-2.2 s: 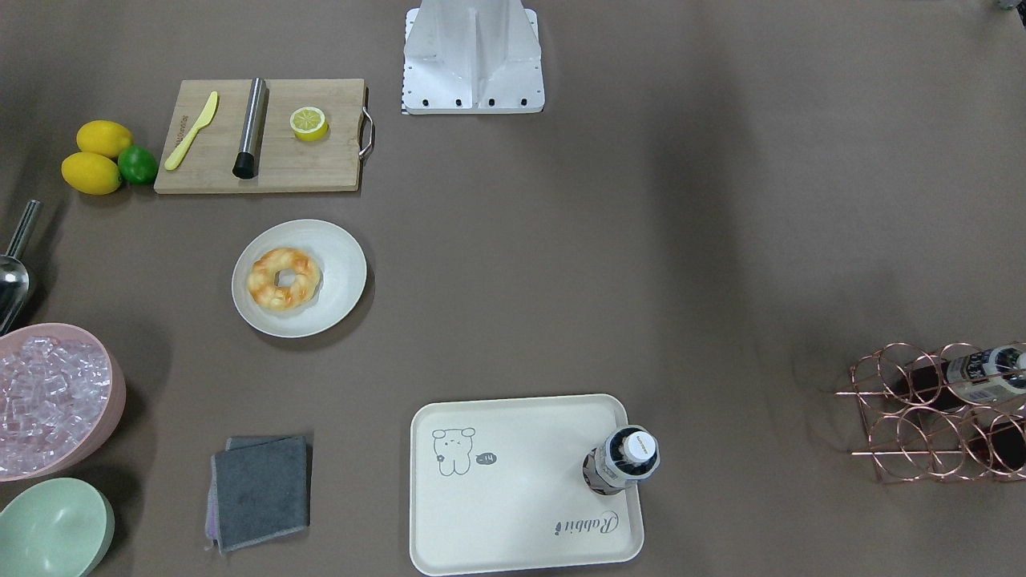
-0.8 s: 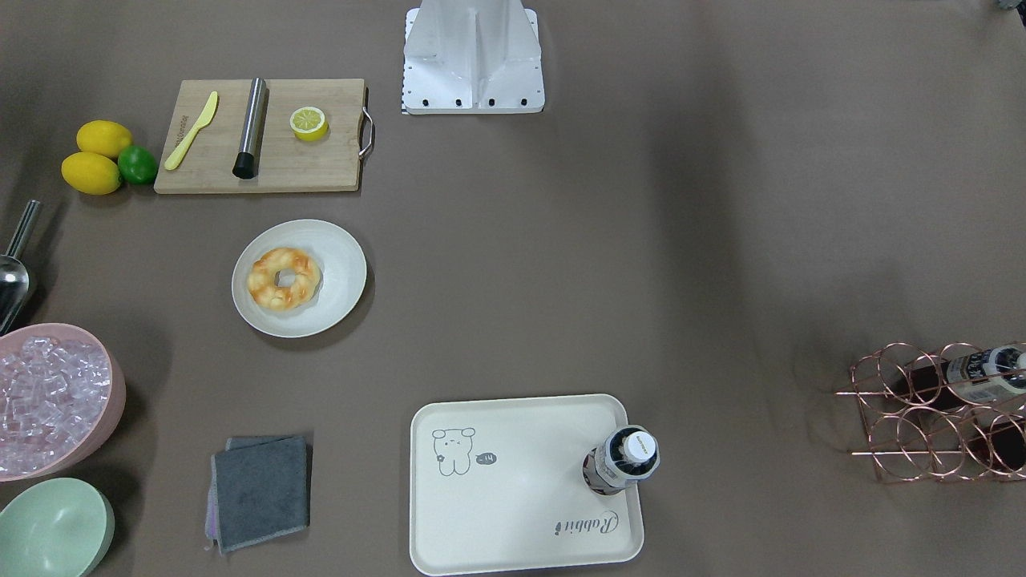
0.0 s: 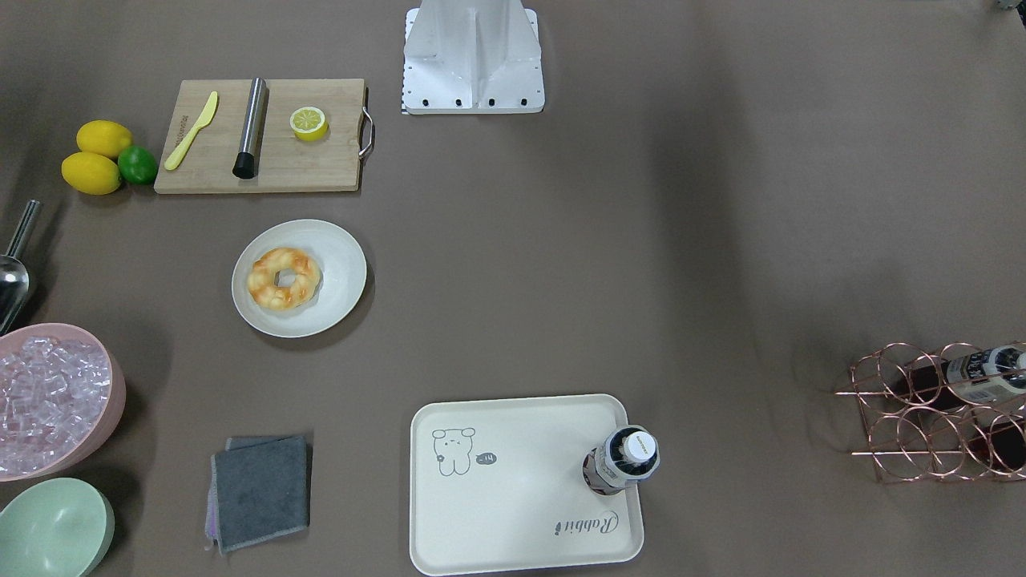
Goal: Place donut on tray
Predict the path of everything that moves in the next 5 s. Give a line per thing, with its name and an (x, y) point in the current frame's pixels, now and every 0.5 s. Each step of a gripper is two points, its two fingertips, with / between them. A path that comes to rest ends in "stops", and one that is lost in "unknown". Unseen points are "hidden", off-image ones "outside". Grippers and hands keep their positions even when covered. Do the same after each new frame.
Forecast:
black robot gripper: outside outside outside outside outside outside (133, 252)/(131, 245) (167, 252)/(165, 246) (229, 254)/(227, 248) (264, 254)/(263, 248) (259, 252)/(258, 248)

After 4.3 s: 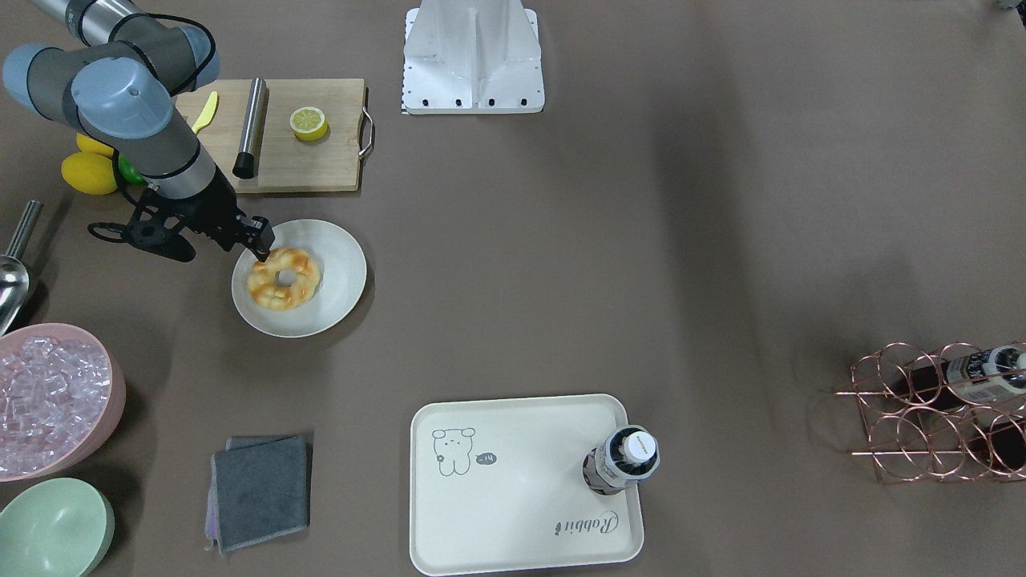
white round plate: (300, 277) (300, 277) (300, 277) (300, 277) (300, 277) (309, 276) (322, 279) (376, 318) (431, 358) (469, 393) (482, 422)
golden donut: (284, 279) (284, 279) (284, 279) (284, 279) (284, 279) (292, 278) (304, 280) (358, 317) (412, 354) (449, 388) (462, 417)
black robot gripper: (266, 255)/(265, 248) (261, 253)/(260, 248) (257, 251)/(255, 247) (254, 250)/(252, 247) (255, 252)/(253, 248) (260, 252)/(258, 248) (269, 254)/(267, 251) (323, 287)/(321, 284) (376, 320)/(375, 317) (416, 352)/(415, 349) (435, 382)/(433, 379)

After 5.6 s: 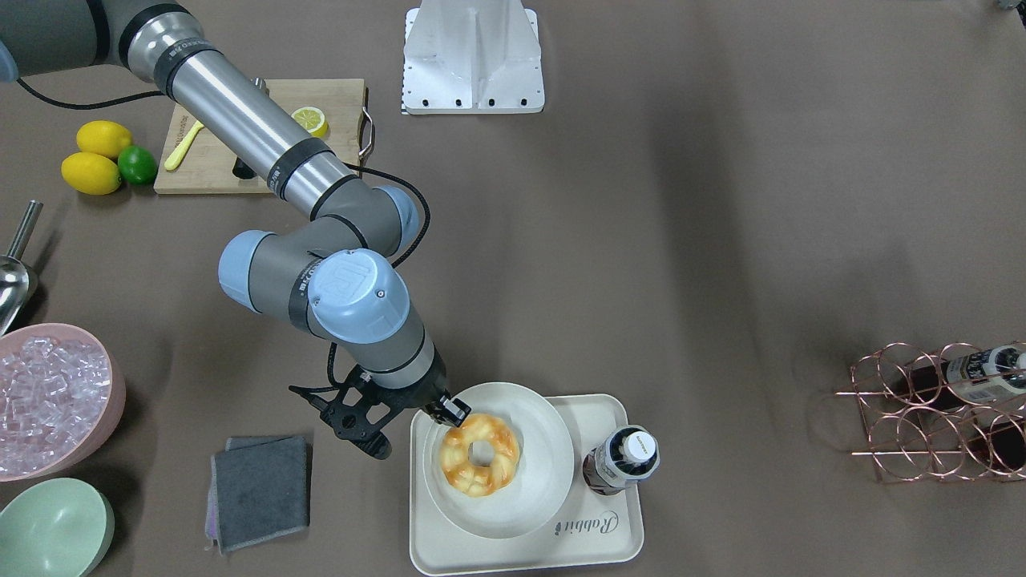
black robot gripper: (459, 422)/(457, 418) (464, 425)/(460, 420) (461, 422)/(456, 416) (402, 373)/(398, 365) (343, 323)/(340, 314) (254, 276)/(252, 267) (124, 232)/(124, 225) (30, 200)/(32, 194) outside outside outside

